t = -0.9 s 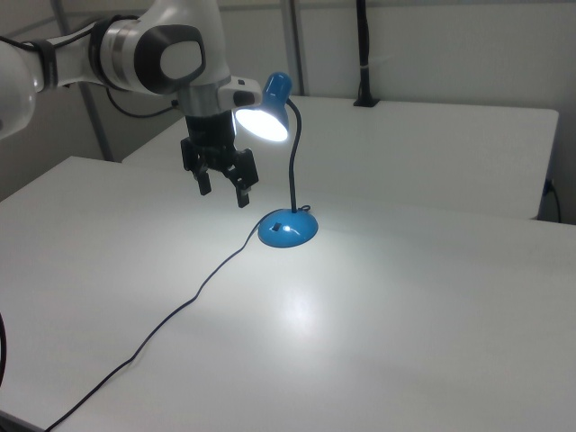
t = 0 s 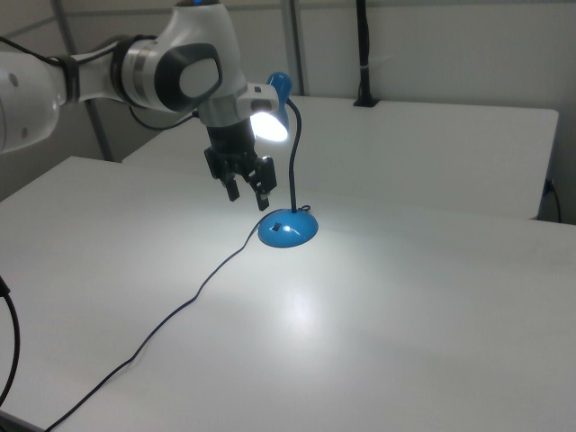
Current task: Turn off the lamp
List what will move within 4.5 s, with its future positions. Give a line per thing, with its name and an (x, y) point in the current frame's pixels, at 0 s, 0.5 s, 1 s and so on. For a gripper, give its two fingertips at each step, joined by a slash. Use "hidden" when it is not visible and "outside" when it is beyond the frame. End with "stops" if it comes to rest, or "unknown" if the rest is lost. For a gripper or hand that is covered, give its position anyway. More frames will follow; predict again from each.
gripper: (264, 208)/(235, 199) (268, 211)/(267, 211) (282, 224)/(282, 224) (285, 229)/(285, 229) (283, 227)/(283, 227) (274, 229)/(274, 229) (274, 229)/(274, 229) (270, 232)/(270, 232) (258, 250)/(258, 250) (232, 226)/(222, 223)

